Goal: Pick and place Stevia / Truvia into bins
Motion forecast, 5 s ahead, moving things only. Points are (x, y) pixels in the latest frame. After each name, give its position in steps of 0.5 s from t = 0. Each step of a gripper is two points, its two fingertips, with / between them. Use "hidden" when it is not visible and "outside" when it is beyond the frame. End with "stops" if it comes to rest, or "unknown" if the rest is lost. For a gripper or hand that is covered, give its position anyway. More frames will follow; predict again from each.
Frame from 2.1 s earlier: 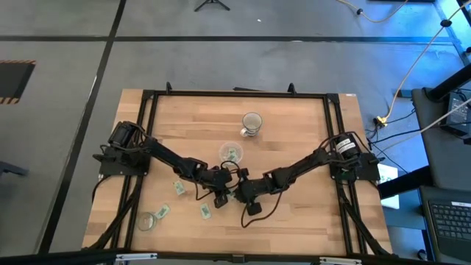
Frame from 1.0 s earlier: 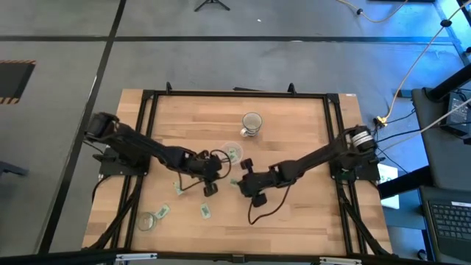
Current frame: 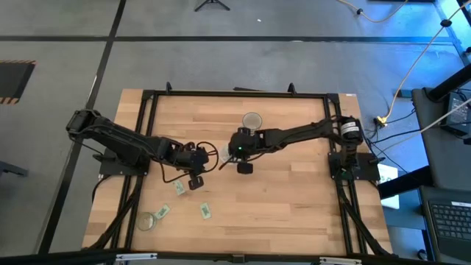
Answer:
green sweetener packet: (179, 188) (179, 188) (179, 188) (179, 188) hidden hidden hidden (217, 196) (221, 195) stops
robot's left gripper: (205, 169)/(205, 171) (204, 168)/(205, 171) (194, 171)/(195, 174) (178, 185)/(178, 187) (179, 186)/(180, 188) (181, 187)/(181, 188) (201, 190)/(201, 190) (218, 194)/(218, 194) stops
robot's right gripper: (234, 153)/(234, 153) (234, 155)/(234, 151) (235, 154)/(235, 148) (241, 160)/(241, 154) (242, 162)/(243, 156) (247, 162)/(248, 157) (246, 170)/(246, 164) (244, 188)/(242, 183) (238, 199)/(236, 194) (227, 205)/(225, 200) (226, 200)/(224, 196)

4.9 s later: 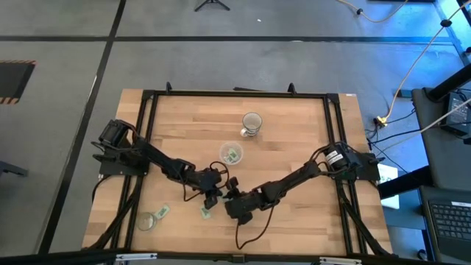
green sweetener packet: (222, 194) (222, 195) (226, 194) (228, 164) hidden hidden hidden hidden (233, 155) stops
green sweetener packet: (205, 211) (205, 211) (205, 211) (205, 211) (205, 211) (205, 211) (205, 211) (206, 212) (206, 212) (210, 214) (217, 206)
robot's left gripper: (221, 195)/(221, 195) (221, 196)/(221, 196) (218, 186)/(219, 190) (218, 181)/(218, 184) (218, 182)/(218, 185) (218, 181)/(218, 185) (217, 183)/(218, 186) (211, 194)/(211, 197) (205, 207)/(204, 208) (206, 211)/(206, 212) (213, 202)/(213, 203)
robot's right gripper: (226, 201)/(224, 196) (227, 199)/(226, 198) (229, 196)/(229, 196) (234, 164)/(234, 164) (231, 155)/(231, 155) (233, 151)/(233, 151) (233, 153)/(234, 148) (230, 155)/(232, 148) (228, 182)/(229, 175) (229, 200)/(228, 193) (227, 213)/(225, 206)

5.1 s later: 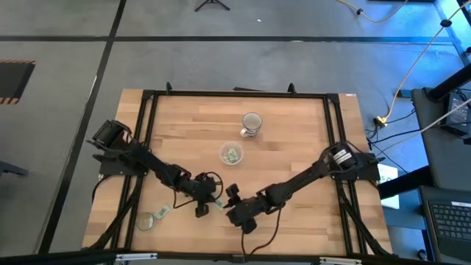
green sweetener packet: (219, 204) (220, 204) (221, 204) (221, 203) (223, 196) (227, 167) (230, 154) hidden hidden hidden hidden
robot's left gripper: (214, 201)/(214, 201) (216, 200)/(216, 200) (217, 202)/(217, 202) (217, 202)/(217, 202) (215, 196)/(215, 197) (212, 179)/(212, 183) (212, 177)/(213, 181) (212, 177)/(213, 181) (210, 183)/(210, 187) (183, 196)/(183, 198) (168, 209)/(168, 209)
robot's right gripper: (226, 214)/(224, 208) (227, 209)/(224, 204) (225, 203)/(223, 198) (225, 205)/(224, 205) (226, 202)/(226, 202) (233, 167)/(233, 167) (233, 159)/(233, 159) (234, 157)/(234, 157) (233, 159)/(234, 153) (233, 164)/(234, 157) (232, 166)/(233, 159)

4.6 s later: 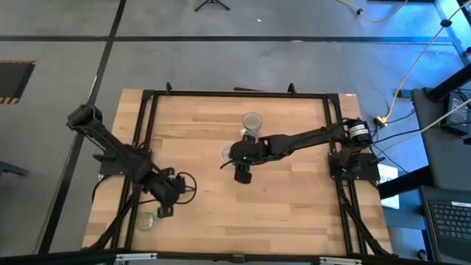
green sweetener packet: (162, 212) hidden hidden hidden hidden (225, 202) (226, 202) (225, 202) (228, 198) (230, 183) (228, 165)
robot's left gripper: (177, 199)/(177, 199) (167, 209)/(167, 210) (165, 211)/(165, 211) (188, 204)/(188, 204) (219, 201)/(219, 201) (227, 201)/(227, 201) (227, 201)/(227, 201) (226, 202)/(226, 202) (227, 200)/(227, 200) (223, 182)/(222, 187) (214, 172)/(215, 176)
robot's right gripper: (233, 165)/(235, 158) (232, 166)/(233, 159) (232, 168)/(233, 161) (237, 191)/(236, 183) (239, 201)/(235, 194) (239, 206)/(235, 199) (233, 206)/(229, 200) (232, 200)/(230, 198) (231, 200)/(230, 200) (232, 190)/(232, 190) (236, 157)/(236, 156)

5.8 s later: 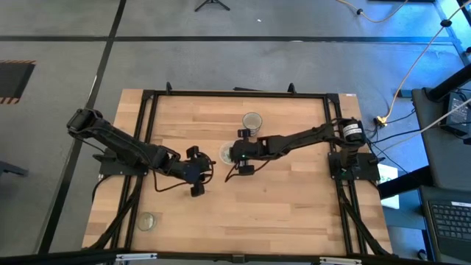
robot's left gripper: (211, 170)/(212, 175) (211, 170)/(212, 174) (213, 170)/(214, 174) (218, 171)/(218, 176) (193, 136)/(193, 140) (181, 129)/(181, 132) (183, 133)/(184, 136) (183, 129)/(184, 132) stops
robot's right gripper: (234, 151)/(234, 151) (234, 157)/(233, 151) (235, 158)/(236, 150) (251, 153)/(252, 144) (281, 146)/(281, 138) (304, 137)/(304, 131) (318, 132)/(317, 126) (307, 137)/(308, 131) (298, 143)/(300, 137) stops

